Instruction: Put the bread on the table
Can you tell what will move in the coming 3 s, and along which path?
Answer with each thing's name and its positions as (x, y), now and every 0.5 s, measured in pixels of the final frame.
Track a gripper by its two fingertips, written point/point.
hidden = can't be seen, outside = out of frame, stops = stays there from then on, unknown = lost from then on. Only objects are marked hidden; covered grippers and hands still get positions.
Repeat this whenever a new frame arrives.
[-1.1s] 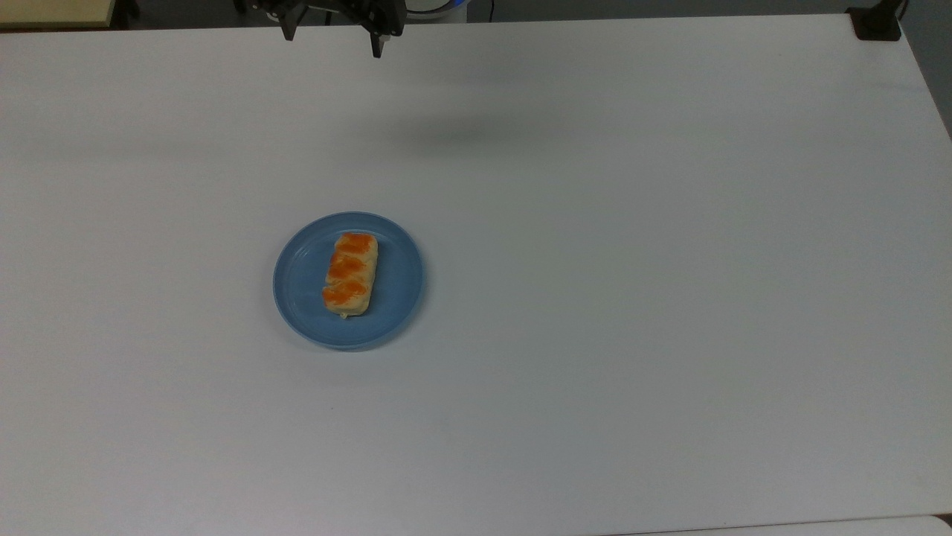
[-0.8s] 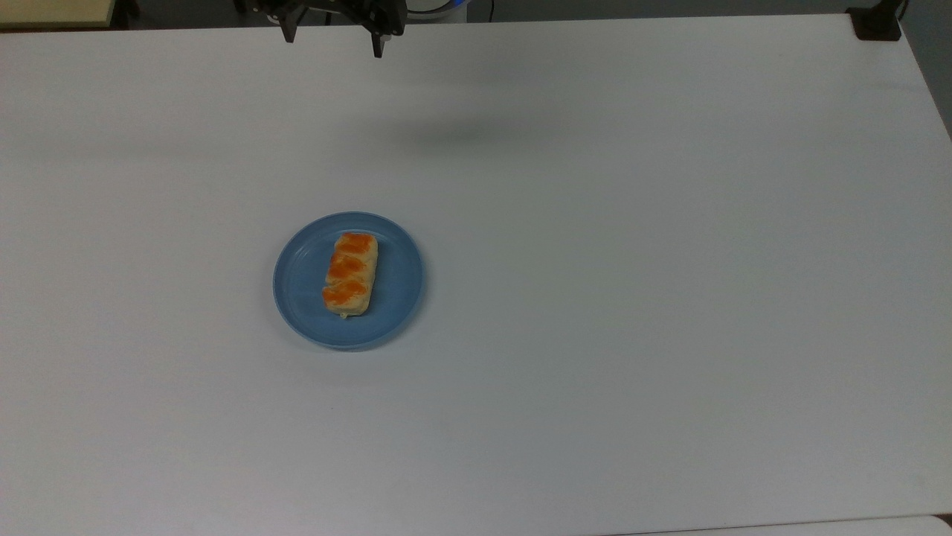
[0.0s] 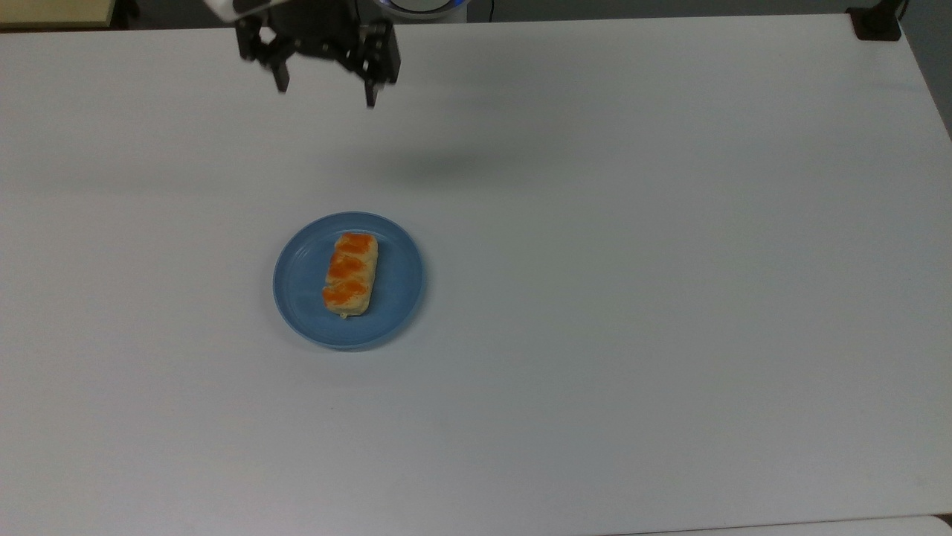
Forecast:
toasted bread loaf: (351, 274) (351, 274) (351, 274) (351, 276) (257, 258) (158, 256) (125, 265)
gripper: (286, 92)/(365, 105) (276, 212)/(347, 229) (315, 262)/(379, 275) (341, 275)/(372, 280) (249, 257)/(285, 262) (129, 247)/(166, 254) (101, 264)/(165, 278)

